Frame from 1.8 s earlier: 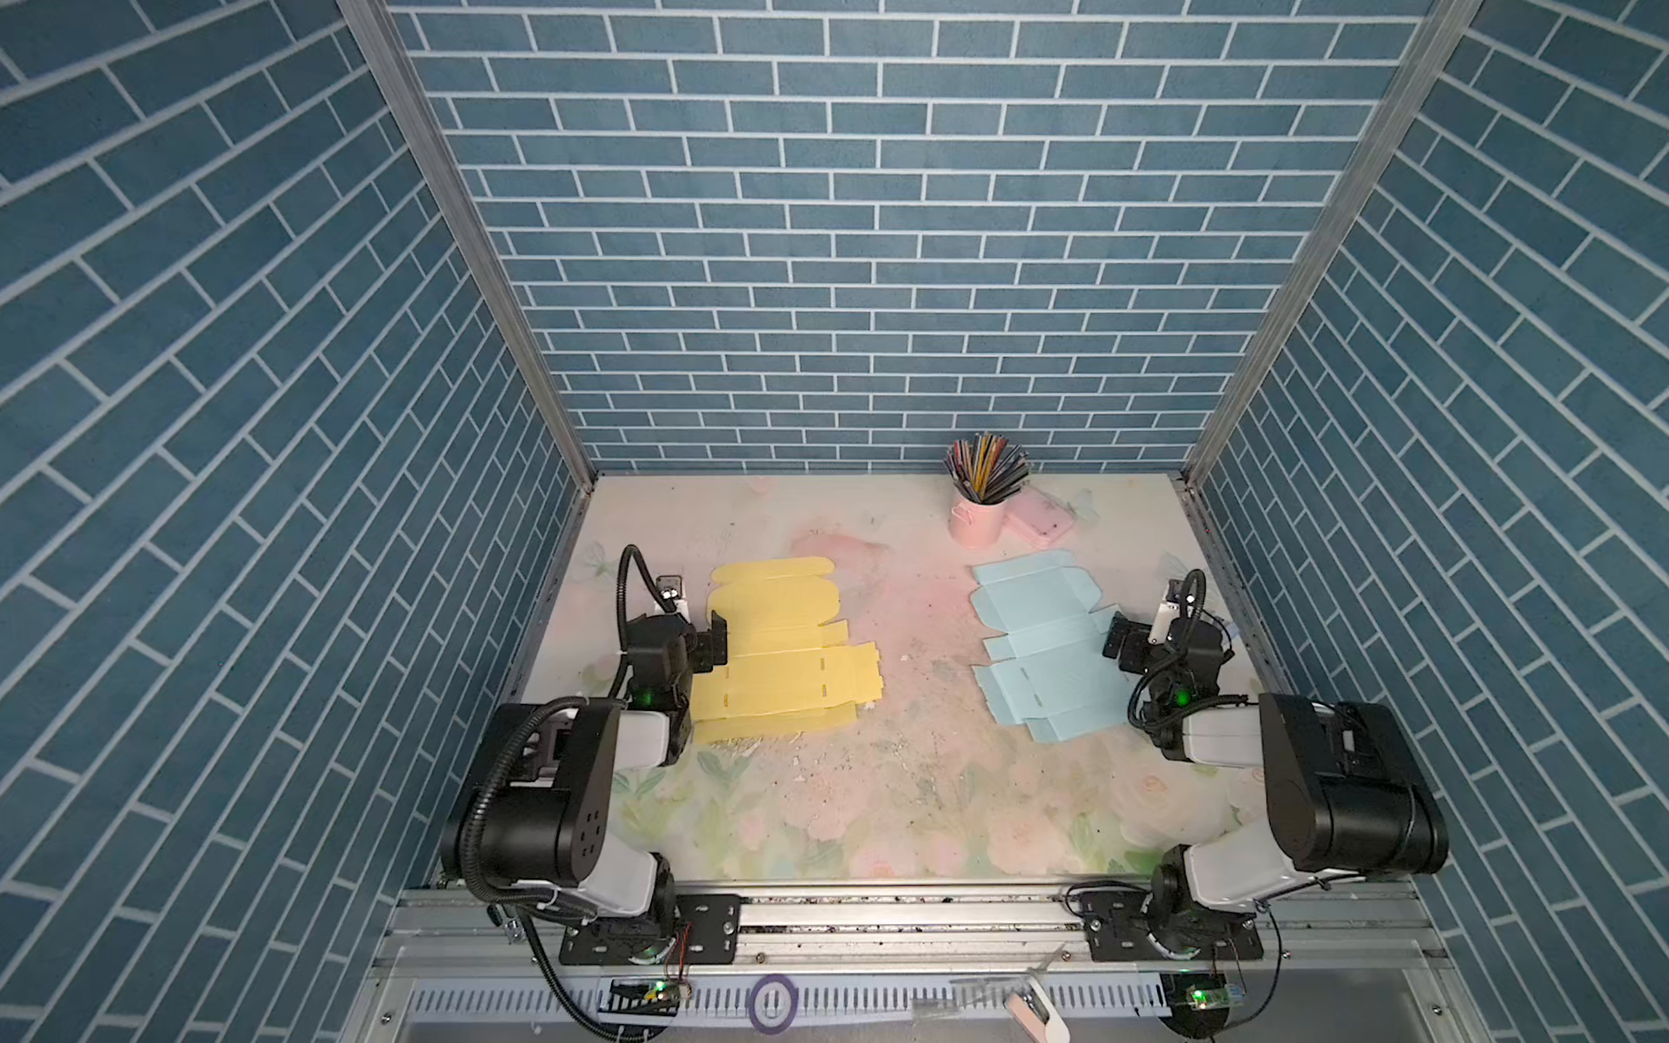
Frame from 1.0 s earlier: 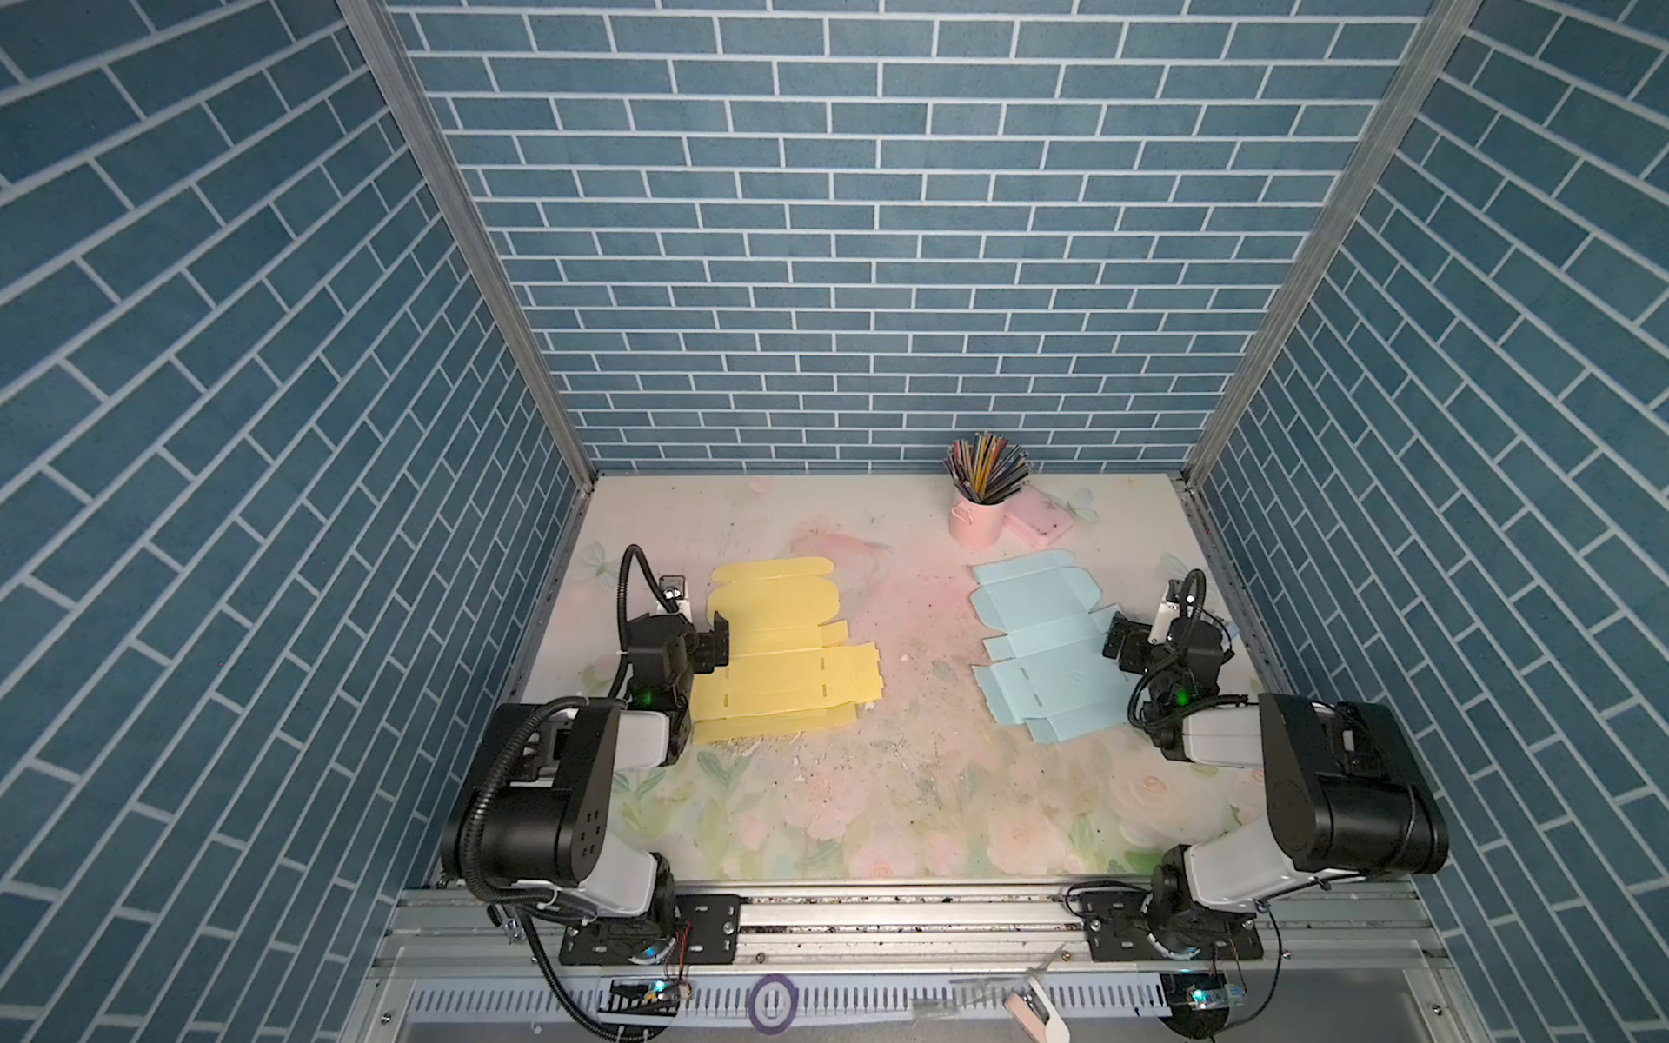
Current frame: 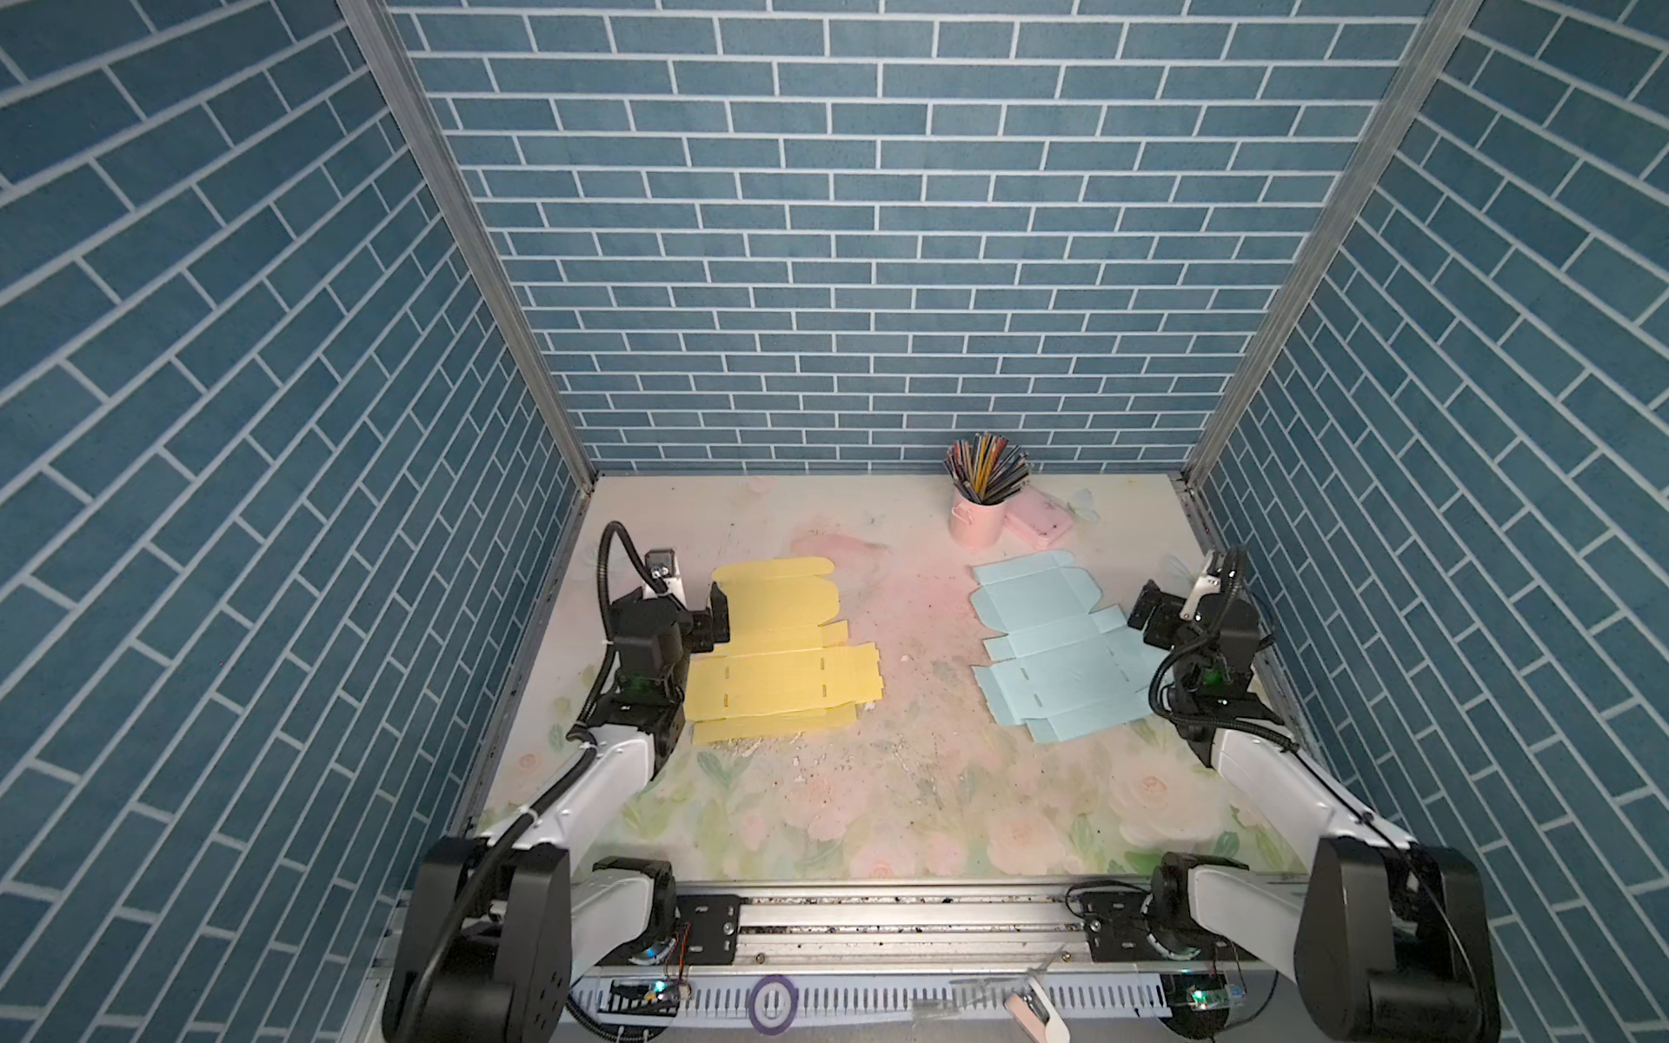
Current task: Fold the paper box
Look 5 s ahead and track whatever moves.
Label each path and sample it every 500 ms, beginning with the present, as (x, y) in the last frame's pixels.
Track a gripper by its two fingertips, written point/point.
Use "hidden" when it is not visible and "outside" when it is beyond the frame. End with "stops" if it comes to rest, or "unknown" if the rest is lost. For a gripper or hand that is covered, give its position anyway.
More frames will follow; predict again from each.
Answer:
yellow paper box: (780, 652) (780, 652) (780, 652) (792, 669) (801, 681) (816, 681) (845, 709) stops
robot's left gripper: (645, 592)/(713, 589) (731, 632)/(789, 623) (773, 723)/(830, 719) (867, 727)/(920, 725) (790, 686)/(843, 675) (801, 737)/(855, 730) (844, 744)/(893, 733) (795, 719)/(832, 711) (831, 769)/(868, 766) (792, 733)/(832, 724) (795, 744)/(830, 736)
robot's right gripper: (1148, 587)/(1217, 607) (1020, 601)/(1083, 609) (963, 664)/(1017, 669) (968, 684)/(1021, 691) (946, 703)/(996, 709) (906, 727)/(949, 739) (918, 703)/(949, 722) (913, 703)/(931, 715) (926, 657)/(939, 665) (931, 676)/(950, 682) (920, 687)/(939, 691)

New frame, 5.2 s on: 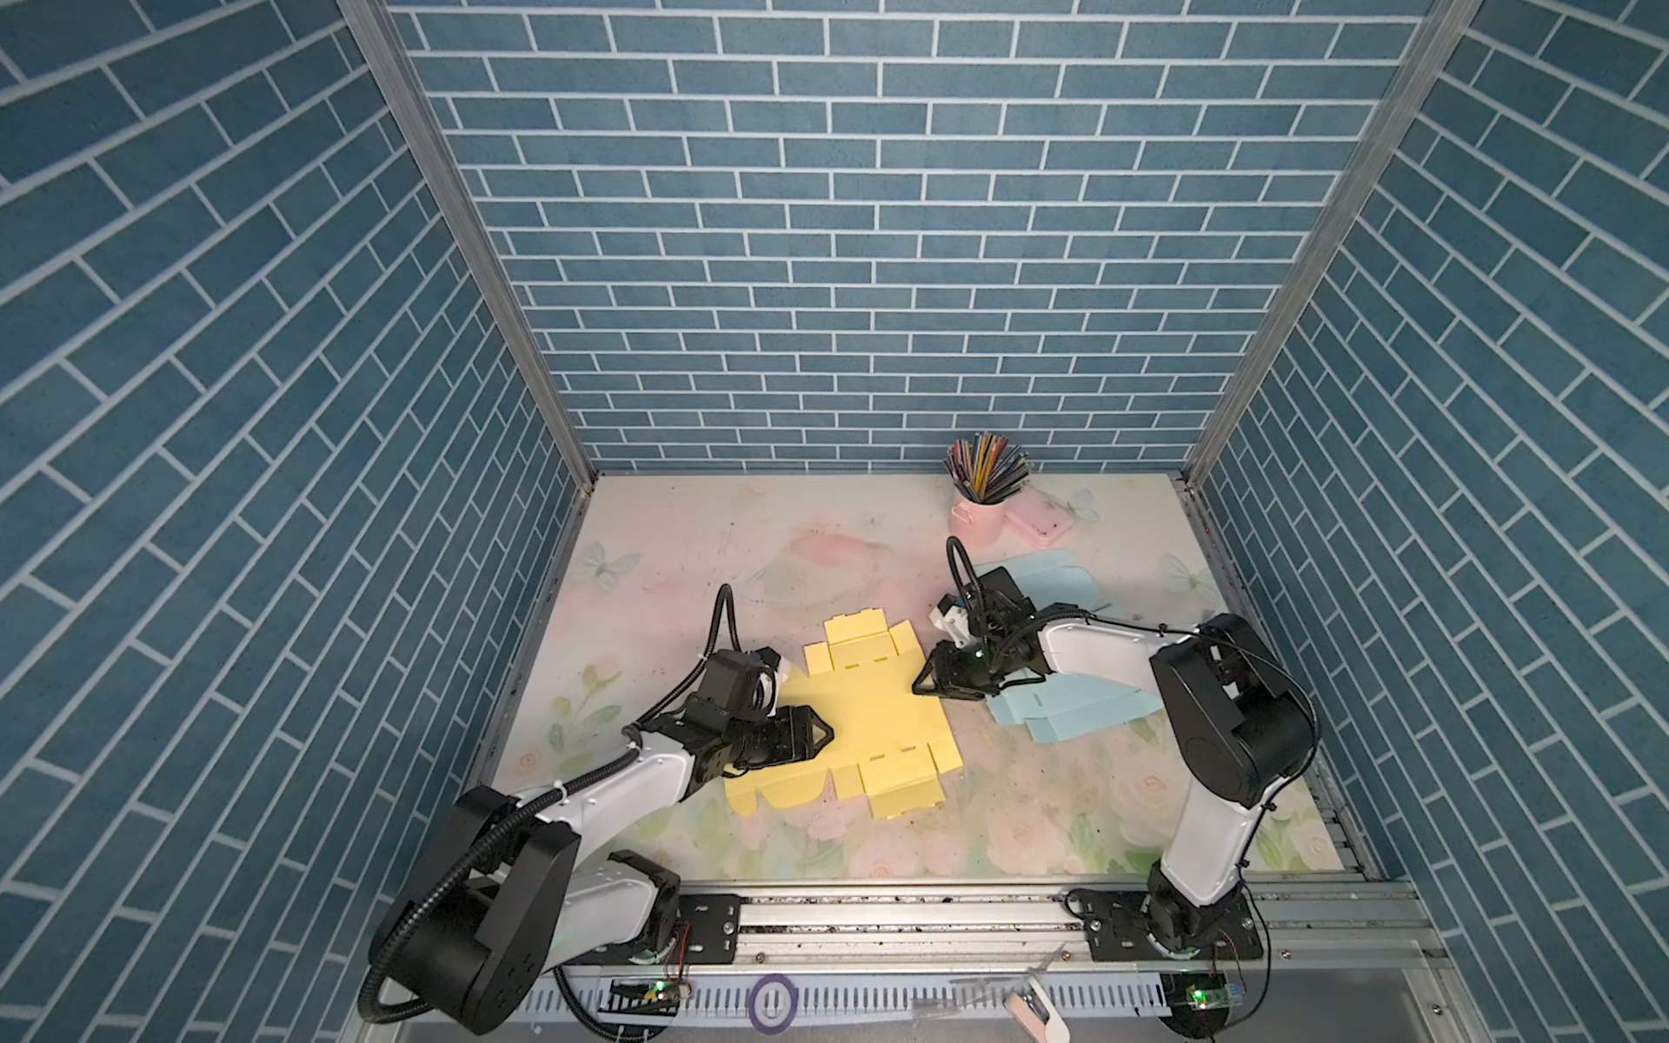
yellow paper box: (850, 720) (850, 720) (854, 715) (871, 714) (882, 720) (870, 716) (861, 714) (864, 726) (880, 738) (887, 717) (890, 719)
robot's left gripper: (797, 742)/(831, 735) (798, 742)/(831, 735) (799, 742)/(830, 736) (800, 680)/(802, 679) (809, 646)/(810, 646) (808, 674)/(808, 673) (858, 699)/(858, 699) (862, 695)/(862, 695) (835, 692)/(835, 692) (803, 612)/(803, 612) (839, 634)/(839, 634)
robot's right gripper: (914, 690)/(929, 693) (917, 695)/(930, 697) (921, 694)/(922, 694) (951, 666)/(952, 665) (942, 655)/(942, 654) (935, 625)/(936, 624) (911, 637)/(912, 636) (902, 657)/(903, 656) (914, 655)/(914, 654) (903, 635)/(903, 634) (899, 635)/(899, 634)

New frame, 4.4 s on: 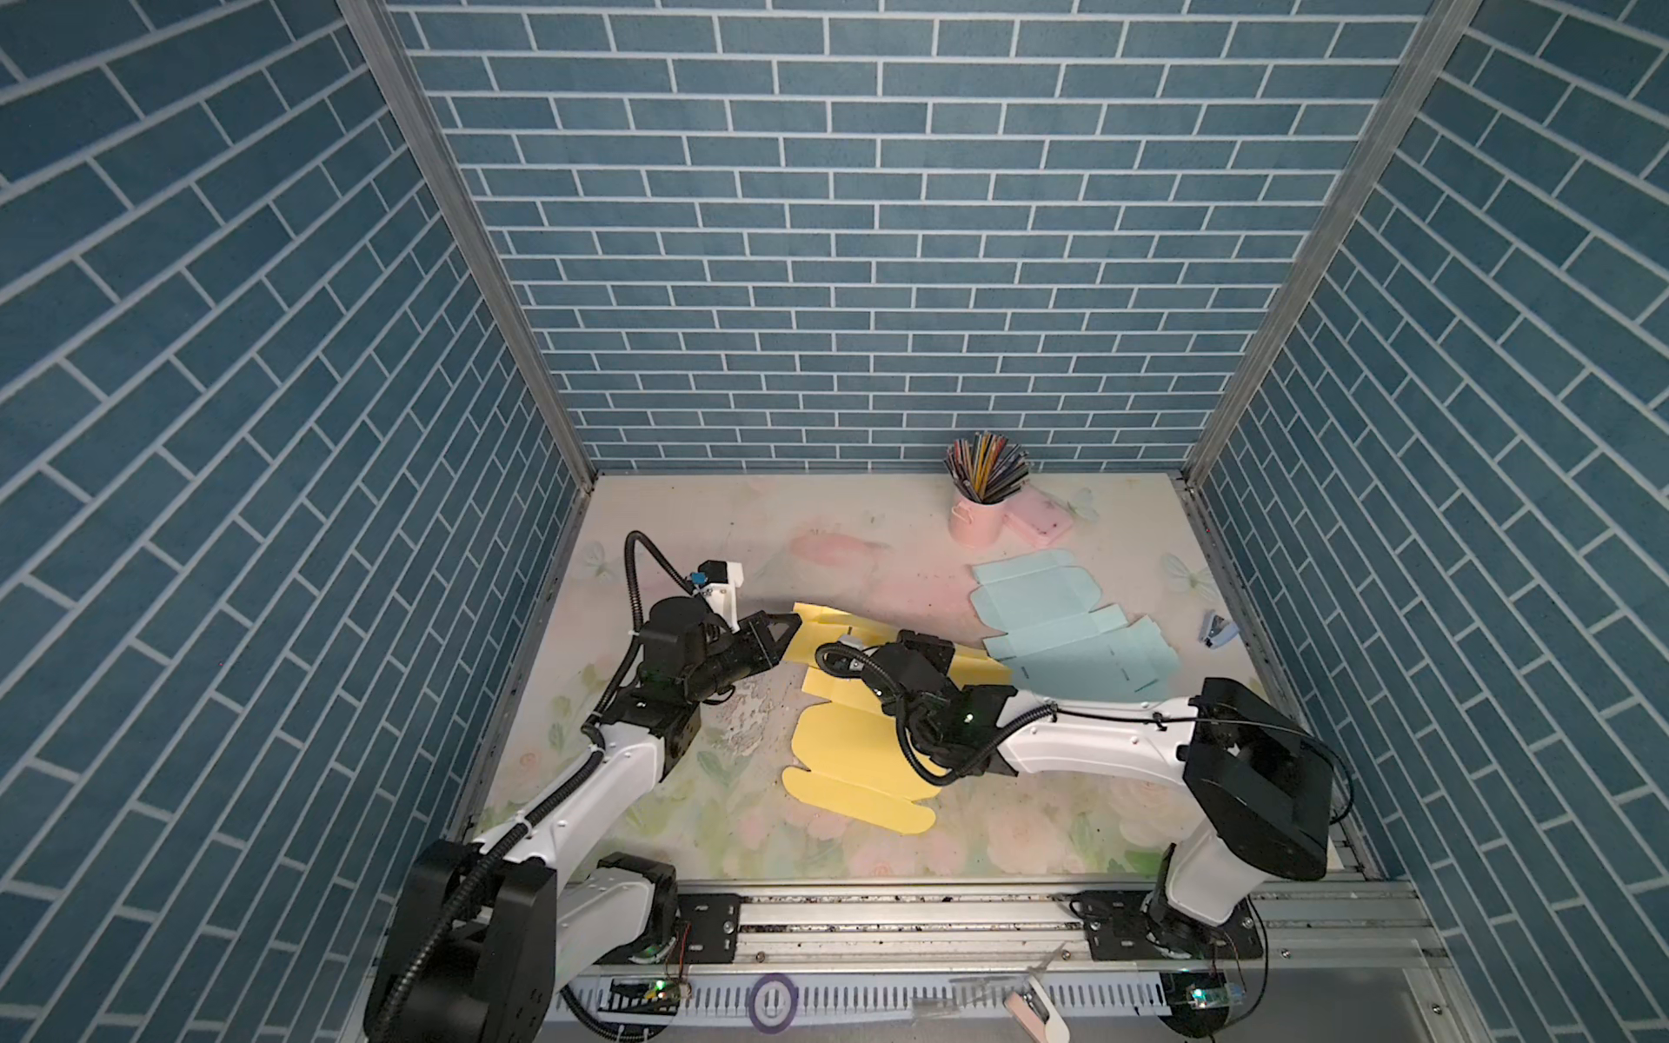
robot's left gripper: (798, 621)/(798, 621) (831, 627)/(831, 627) (808, 650)/(808, 650) (790, 707)/(790, 707) (817, 692)/(817, 692) (841, 698)/(841, 698) (770, 638)/(770, 637) (783, 635)/(783, 635) (821, 650)/(821, 650) (820, 669)/(822, 669) (818, 690)/(824, 690)

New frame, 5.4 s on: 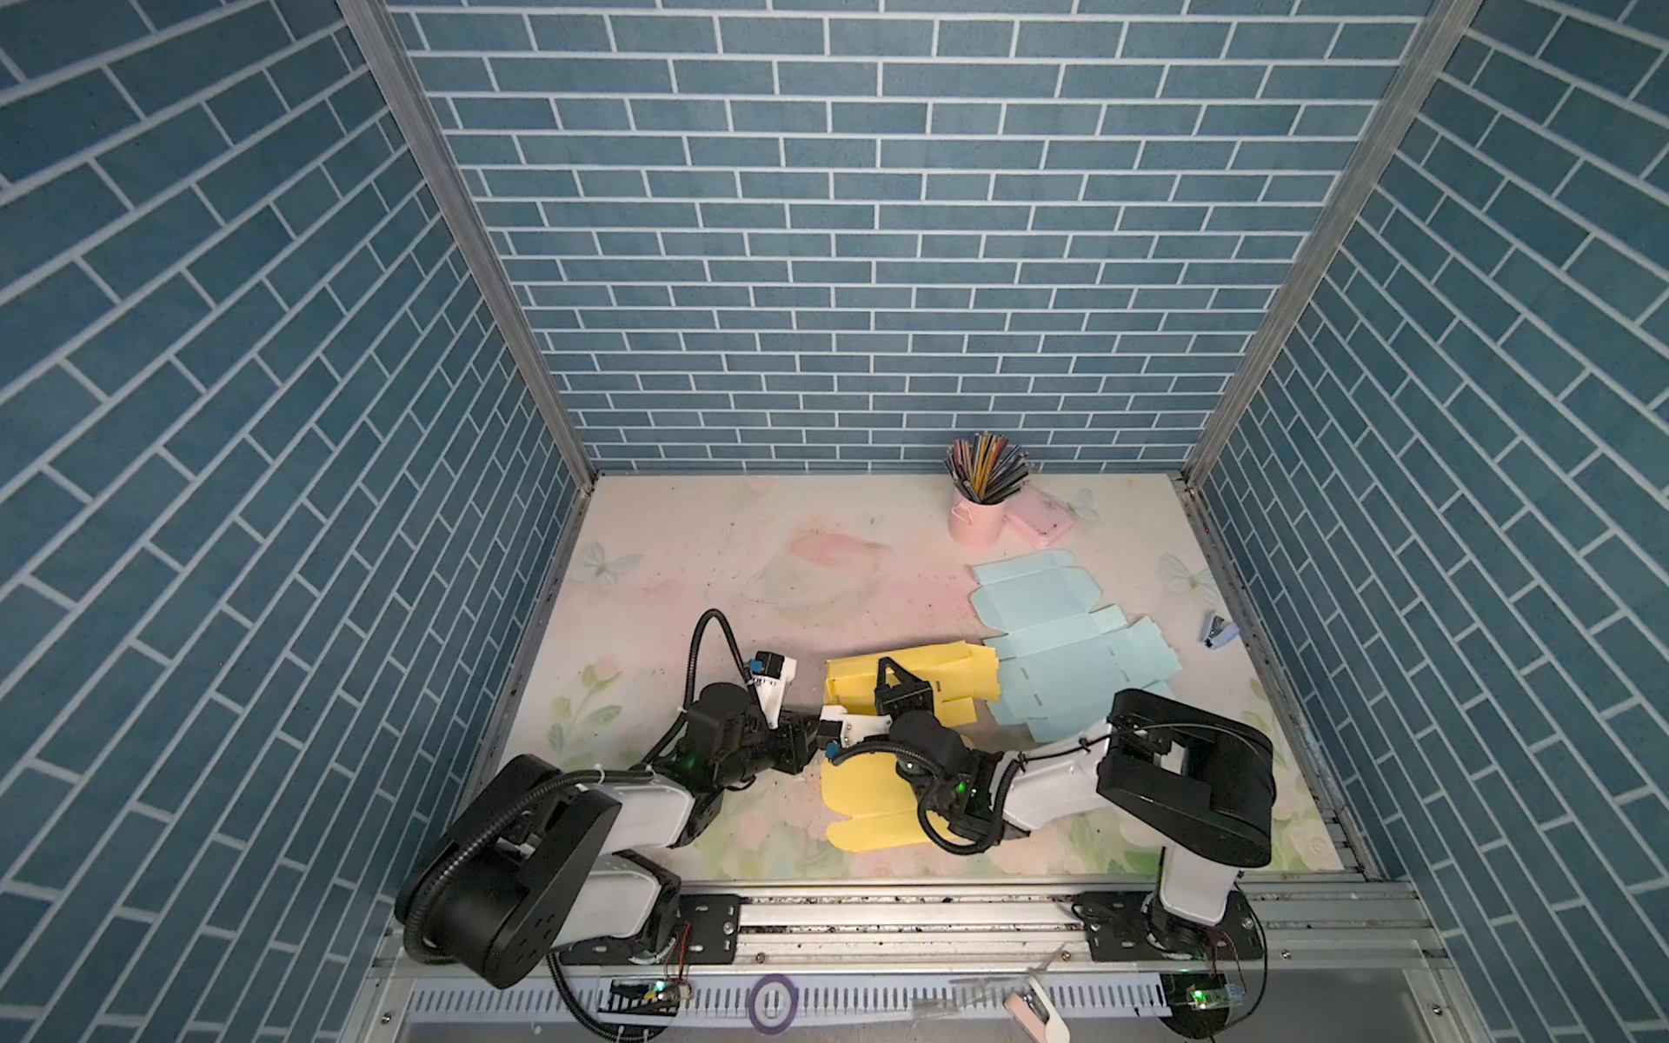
robot's left gripper: (822, 721)/(834, 723) (813, 724)/(832, 729) (820, 717)/(845, 731) (815, 701)/(843, 716) (819, 691)/(845, 705) (817, 690)/(834, 699) (824, 690)/(834, 695) (845, 691)/(853, 697) stops
robot's right gripper: (884, 663)/(883, 662) (884, 665)/(883, 664) (883, 669)/(883, 669) (884, 676)/(884, 676) (882, 681)/(882, 680) (885, 682)/(885, 681) (885, 701)/(886, 683) (894, 668)/(914, 641) (884, 661)/(904, 646) (867, 670)/(881, 661) (867, 672)/(880, 664)

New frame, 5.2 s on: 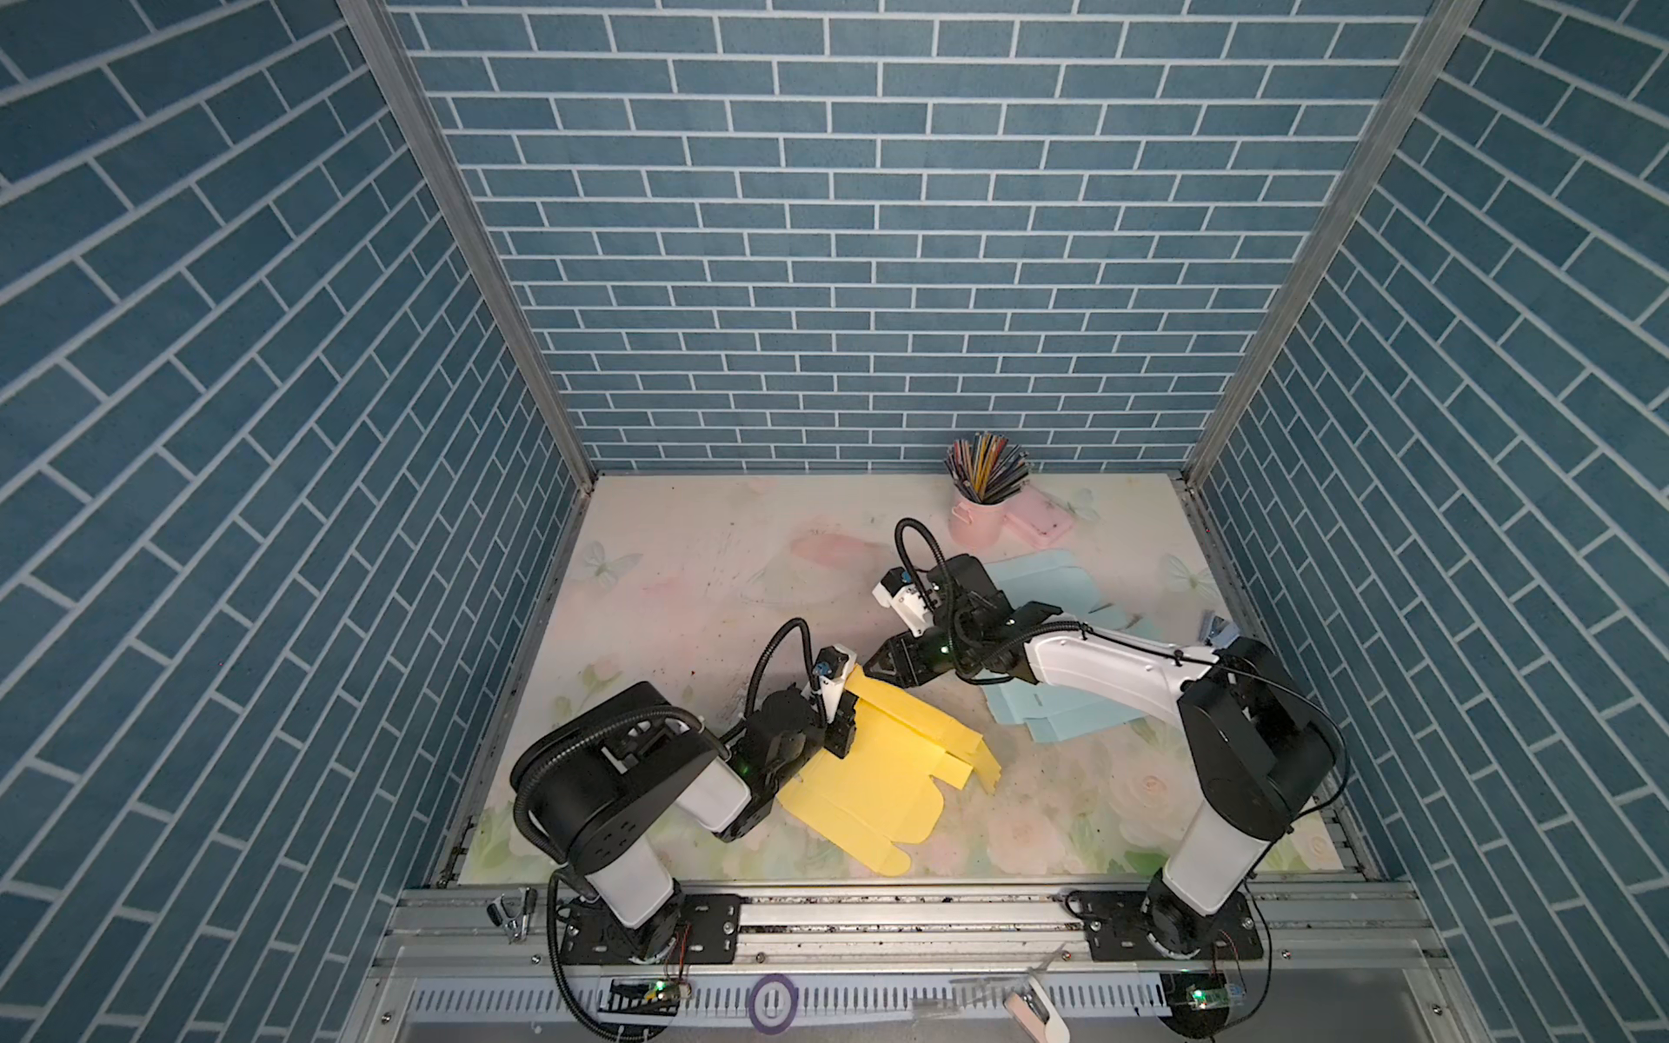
yellow paper box: (887, 767) (887, 767) (884, 767) (882, 768) (881, 769) (881, 769) (886, 763) (880, 732) (871, 727) (861, 729) (854, 730)
robot's left gripper: (856, 681)/(863, 686) (856, 680)/(859, 681) (856, 677)/(861, 680) (852, 688)/(860, 693) (855, 688)/(861, 692) (853, 687)/(860, 691) (854, 691)/(857, 693) (843, 645)/(846, 646) (815, 676)/(819, 677) (803, 673)/(806, 674) (800, 675)/(804, 676)
robot's right gripper: (865, 674)/(879, 667) (863, 673)/(876, 669) (857, 678)/(870, 674) (858, 678)/(868, 674) (860, 676)/(870, 673) (861, 678)/(870, 674) (873, 681)/(886, 676) (996, 672)/(1005, 668) (949, 651)/(950, 650) (948, 650)/(948, 650) (924, 657)/(924, 657)

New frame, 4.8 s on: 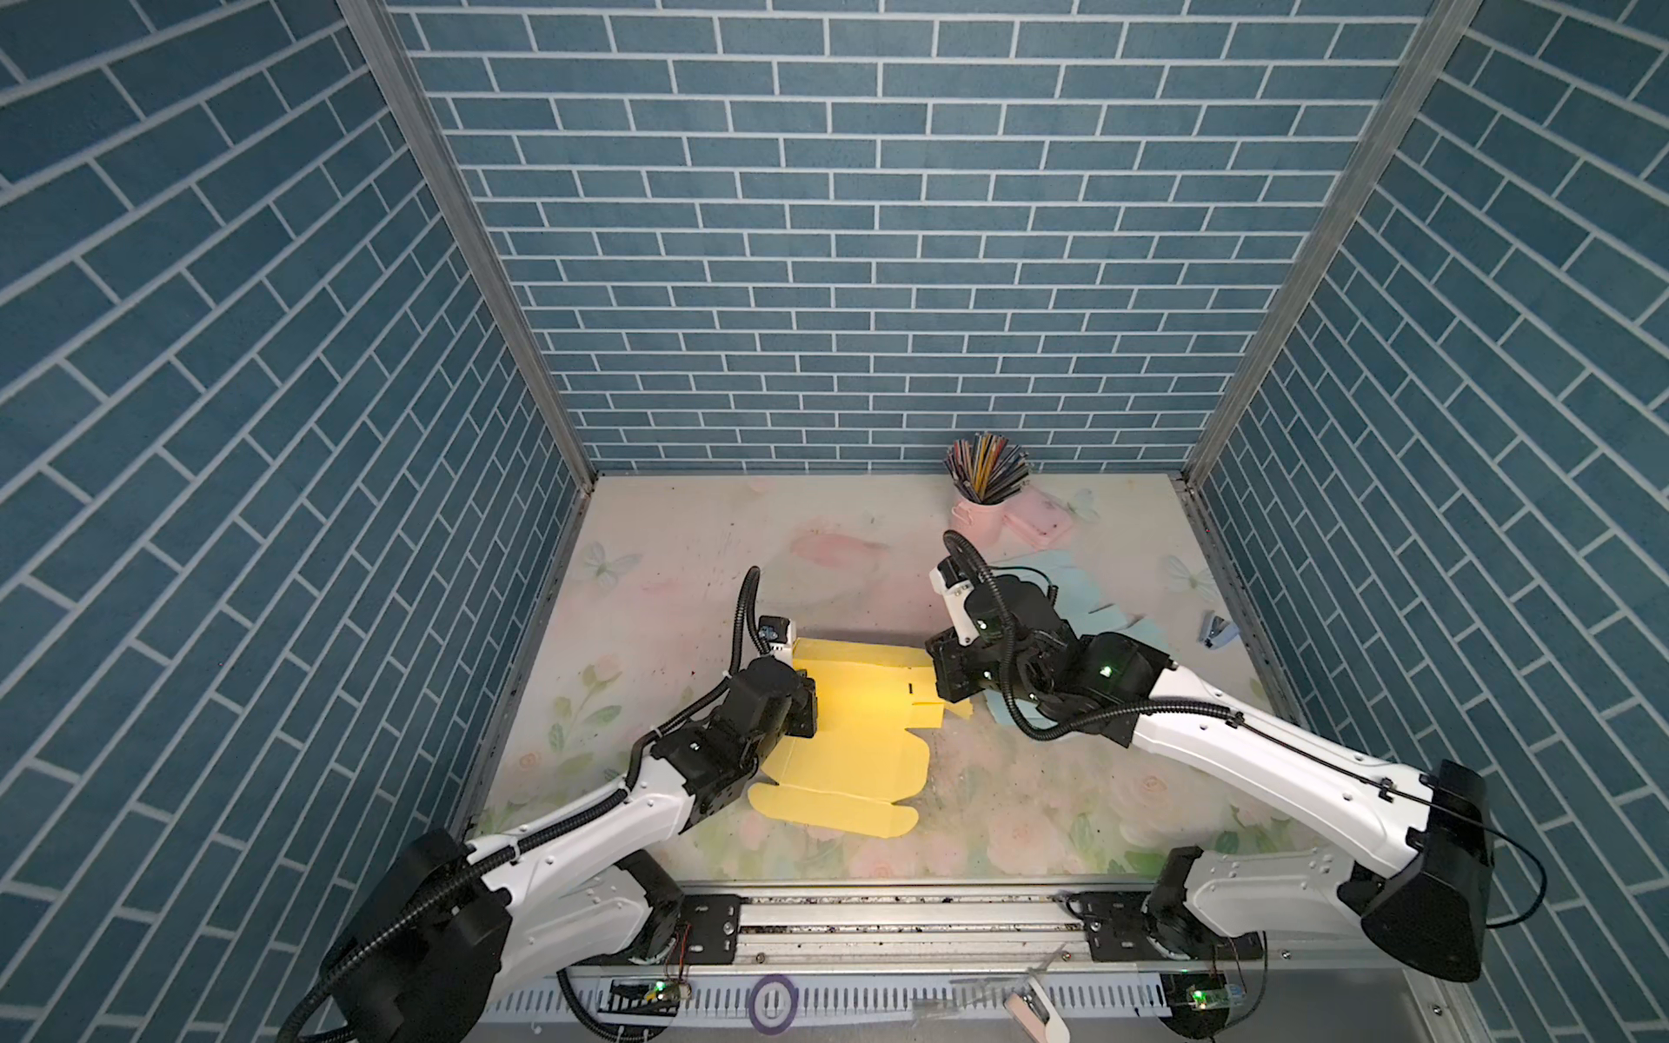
yellow paper box: (855, 730) (852, 730) (850, 733) (844, 722) (838, 708) (836, 707) (826, 709) (825, 721) (814, 729) stops
robot's left gripper: (800, 674)/(804, 674) (799, 678)/(803, 678) (802, 674)/(805, 675) (782, 669)/(785, 669) (787, 664)/(790, 663) (792, 662)/(794, 662) (779, 664)/(782, 663) (782, 669)/(785, 669) (789, 674)/(791, 675) (773, 675)/(776, 675) (755, 678)/(759, 678)
robot's right gripper: (928, 643)/(929, 643) (916, 675)/(917, 674) (903, 676)/(904, 676) (936, 689)/(958, 671) (926, 702)/(953, 679) (896, 657)/(918, 642) (906, 671)/(934, 649) (945, 655)/(970, 629) (885, 719)/(896, 693) (860, 689)/(877, 670) (850, 673)/(866, 663)

